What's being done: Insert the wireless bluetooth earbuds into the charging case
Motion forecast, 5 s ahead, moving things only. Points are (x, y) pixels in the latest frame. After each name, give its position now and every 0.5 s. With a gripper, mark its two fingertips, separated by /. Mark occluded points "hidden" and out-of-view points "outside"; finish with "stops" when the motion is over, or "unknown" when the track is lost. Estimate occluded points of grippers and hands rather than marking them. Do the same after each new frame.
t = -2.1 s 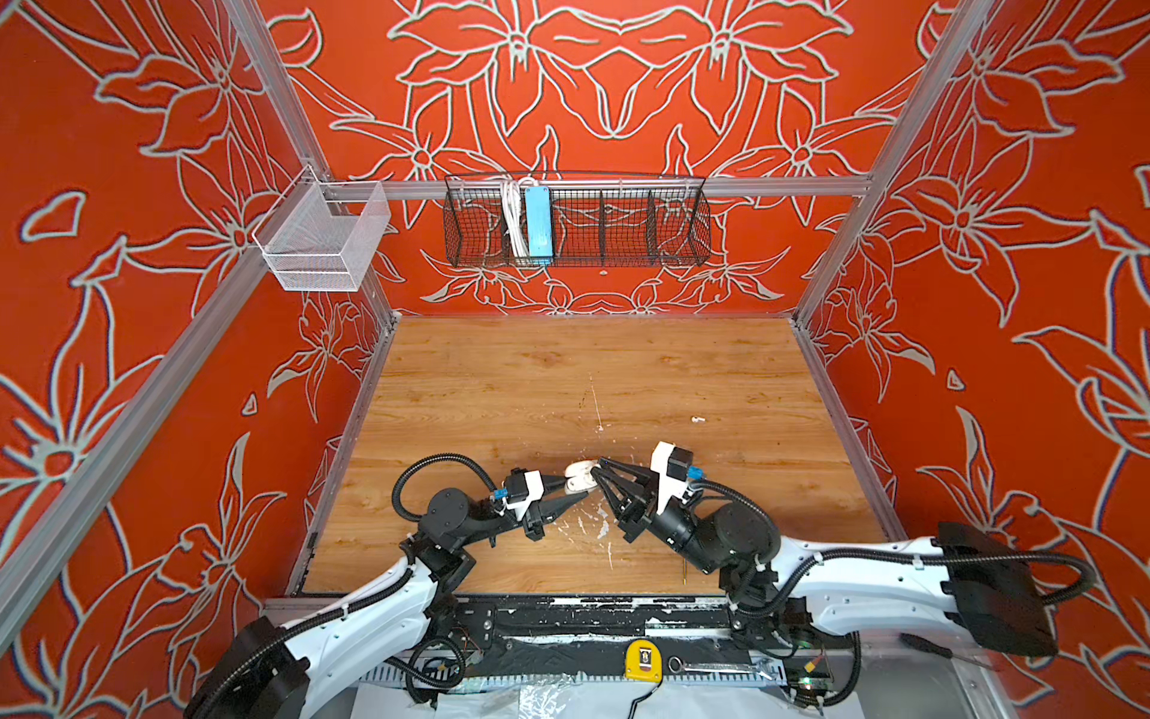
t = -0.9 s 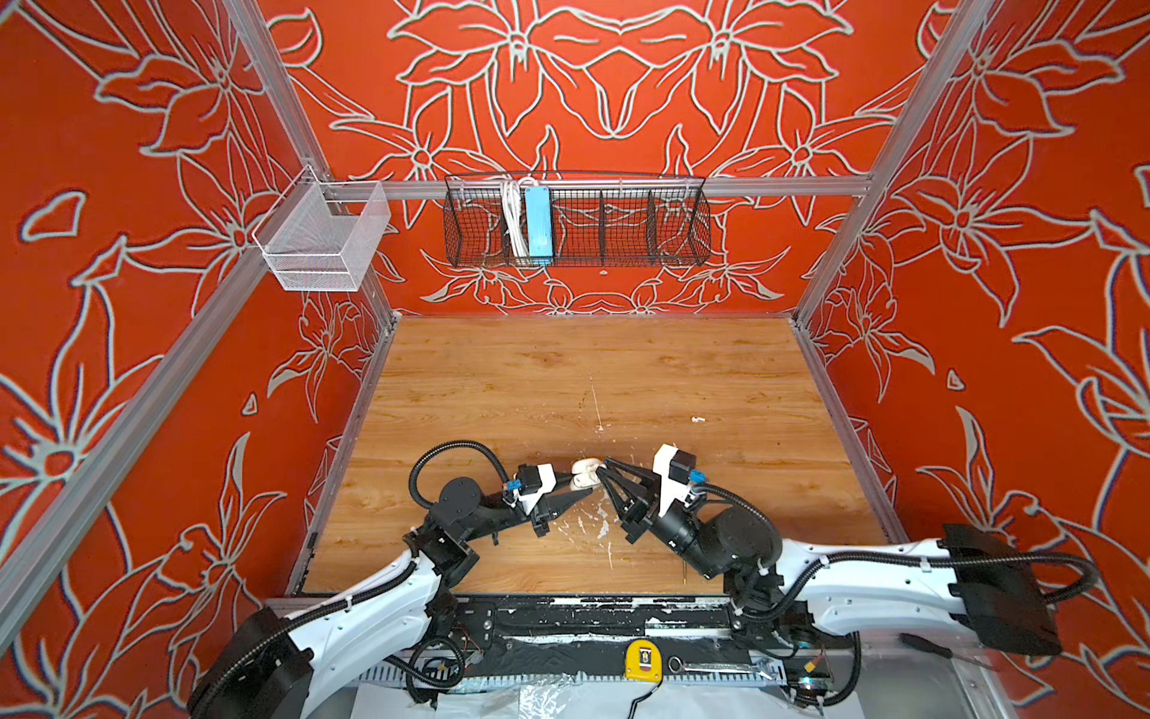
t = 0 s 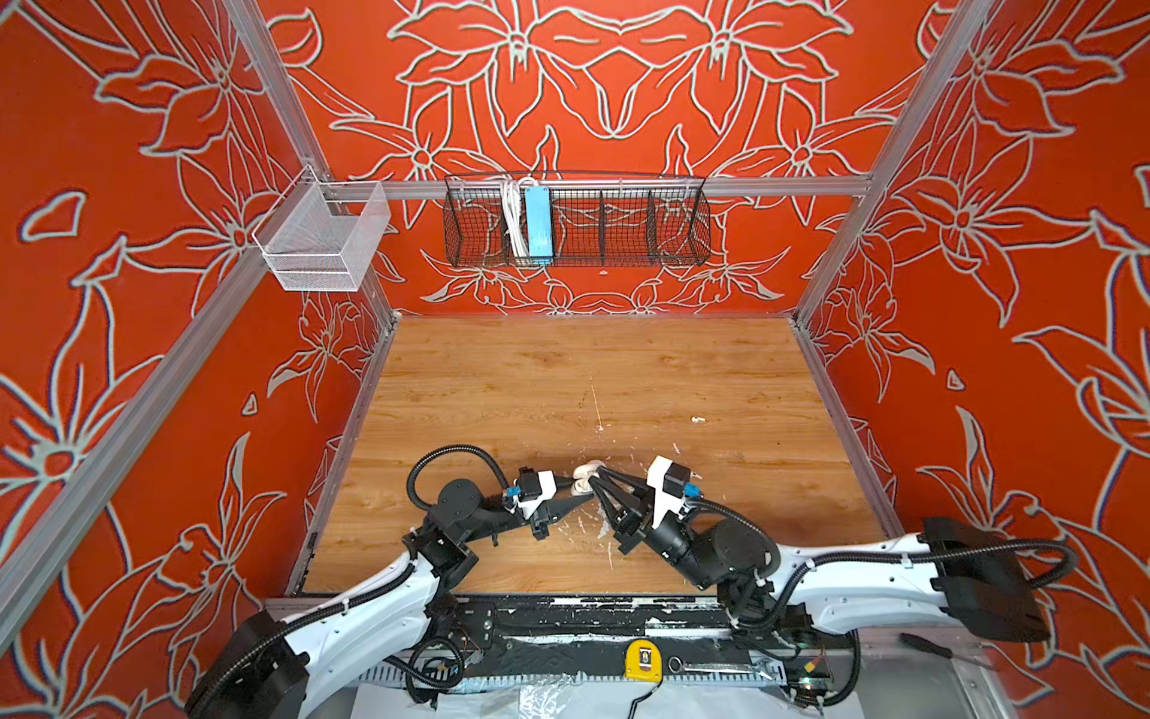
white charging case: (588, 476) (588, 476) (586, 474) (585, 471) (582, 467) (580, 466) (577, 461) (572, 452) stops
left gripper: (584, 480)/(595, 493) (584, 480)/(595, 493) (581, 477)/(591, 490) (578, 474)/(588, 487) (576, 471)/(586, 483) (575, 469)/(584, 482) (572, 464)/(583, 476) (567, 455)/(580, 465) stops
right gripper: (589, 478)/(597, 467) (586, 480)/(595, 469) (581, 473)/(591, 463) (578, 468)/(588, 460) (576, 468)/(587, 461) (578, 473)/(591, 463) (596, 480)/(609, 469) (627, 488)/(636, 479) (650, 494)/(657, 487) (657, 499)/(664, 492) (658, 500)/(665, 493)

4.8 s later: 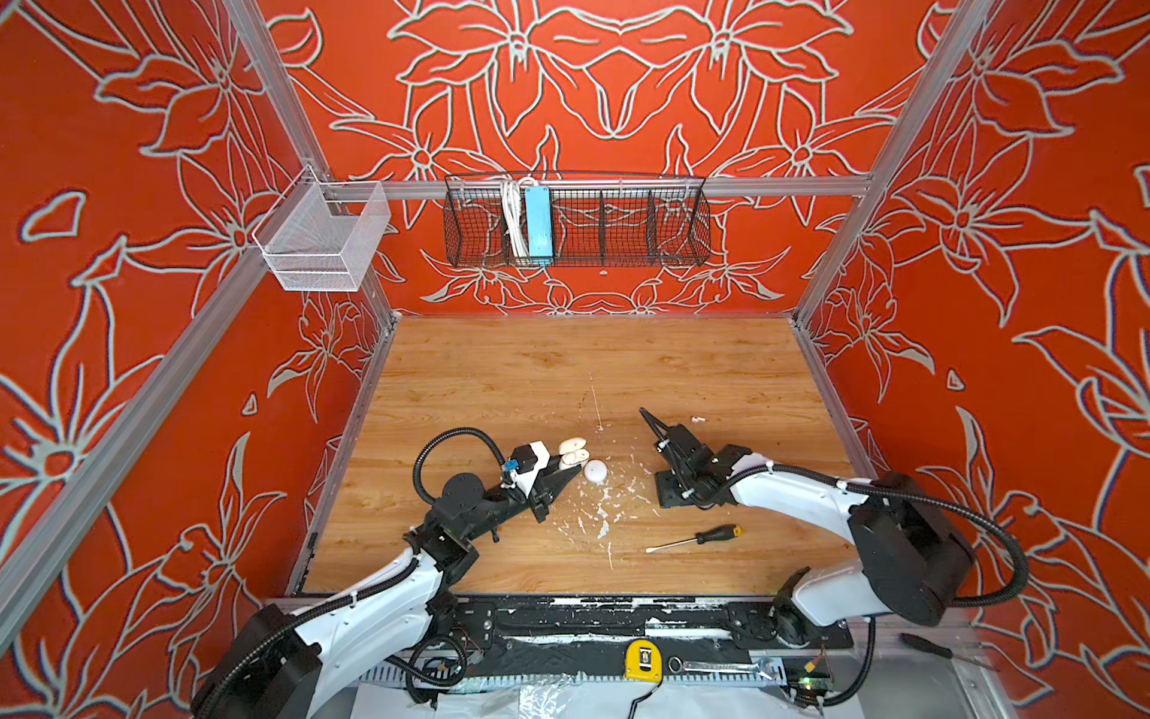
right gripper: (659, 502)/(667, 494) (654, 498)/(661, 491) (636, 493)/(643, 485) (626, 501)/(633, 493) (622, 507)/(630, 498) (614, 509)/(622, 500) (613, 503)/(622, 495) (618, 495)/(627, 488) (621, 502)/(630, 493) (626, 502)/(631, 493) (631, 496)/(634, 489)

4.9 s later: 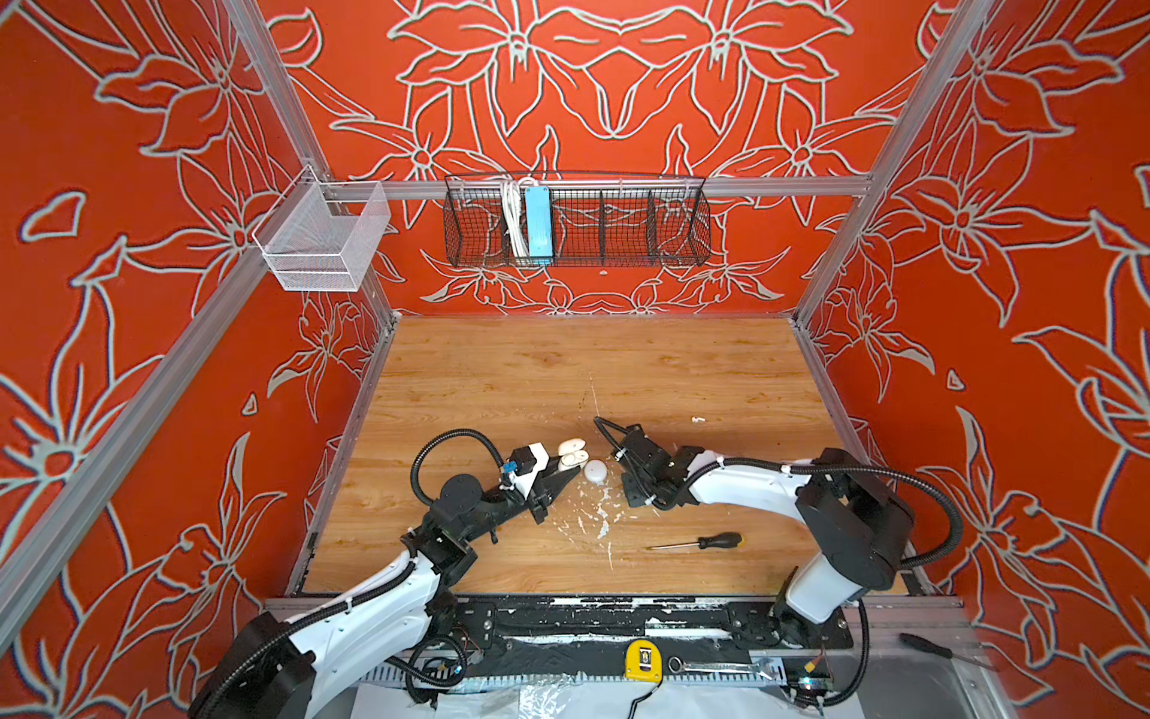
right gripper: (629, 502)/(632, 494) (637, 473)/(640, 466) (645, 445)/(650, 440) (655, 423)/(663, 419) (665, 422)/(673, 416) (649, 441)/(656, 435) (604, 453)/(613, 444) (595, 456)/(603, 447) stops

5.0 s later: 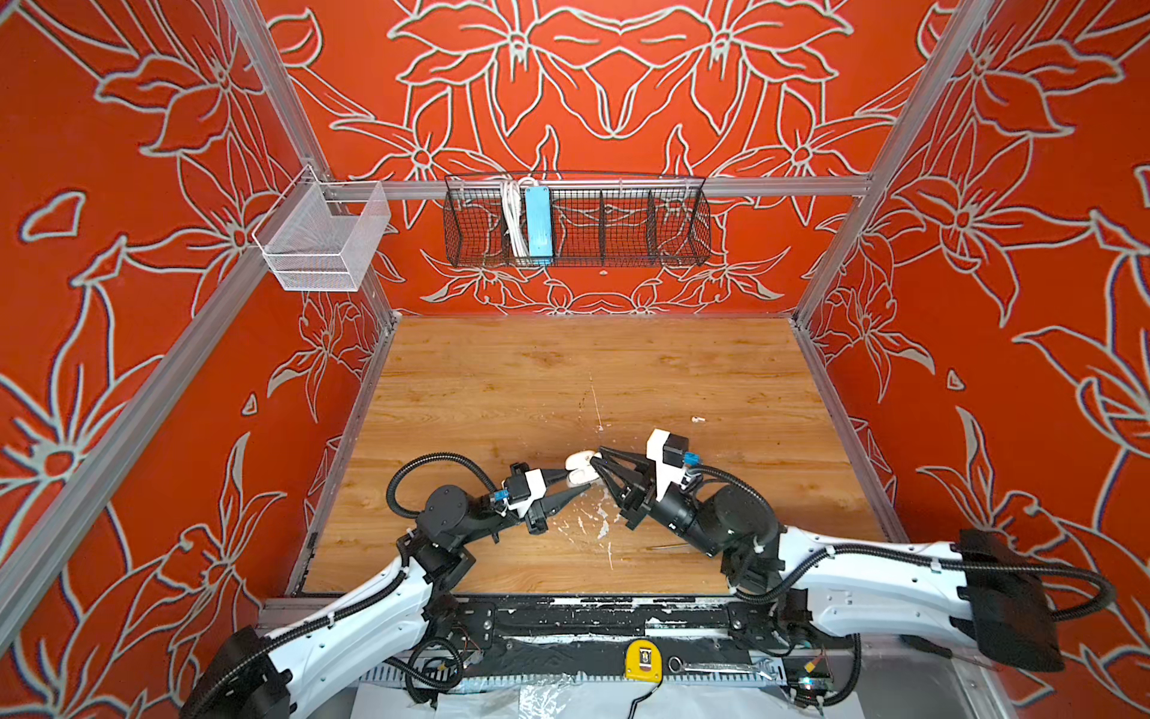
right gripper: (591, 462)/(600, 449) (586, 462)/(595, 449) (583, 463)/(593, 449) (599, 466)/(611, 448) (596, 466)/(609, 448) (588, 458)/(599, 445) (586, 453)/(597, 442) (585, 453)/(598, 441) (587, 455)/(606, 439) (617, 454)/(630, 439) (665, 432)/(677, 422)

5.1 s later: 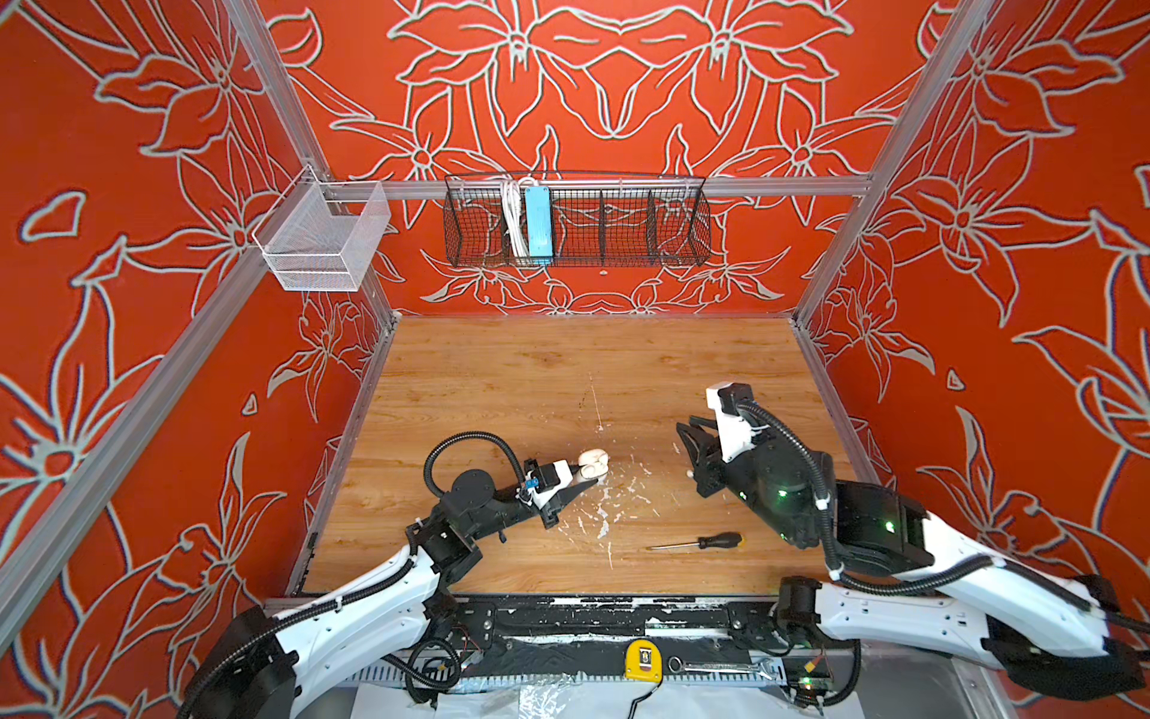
right gripper: (677, 426)/(690, 417) (654, 447)/(664, 440) (625, 460)/(634, 453) (622, 460)/(631, 453) (619, 460)/(628, 453) (613, 463)/(621, 457) (610, 467)/(618, 459) (617, 464)/(628, 454) (610, 459)/(626, 451) (597, 457)/(615, 449) (599, 457)/(613, 449)

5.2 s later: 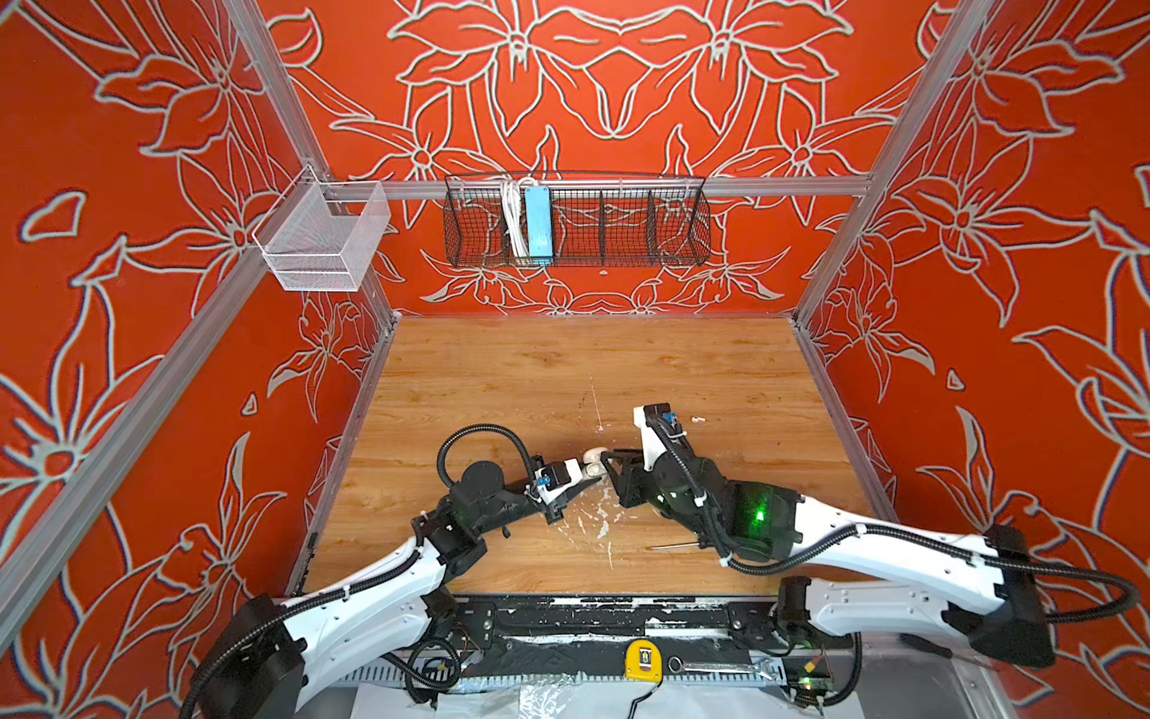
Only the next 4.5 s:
white charging case: (597, 462) (597, 462) (598, 465) (600, 471) (603, 481) (605, 488) (607, 487) (613, 488) (620, 496) (620, 502)
left gripper: (591, 466)/(602, 478) (591, 466)/(602, 478) (593, 468)/(605, 481) (596, 473)/(607, 487) (599, 483)/(607, 497) (601, 491)/(607, 504) (603, 489)/(611, 503) (608, 488)/(616, 504) (616, 496)/(622, 512) (615, 498)/(622, 514)
right gripper: (600, 457)/(613, 449) (600, 458)/(611, 451) (603, 461)/(612, 454) (605, 469)/(614, 461) (608, 483)/(617, 474) (607, 500)/(617, 485) (612, 513)/(623, 486) (637, 473)/(651, 454) (631, 451)/(646, 441) (613, 467)/(627, 455)

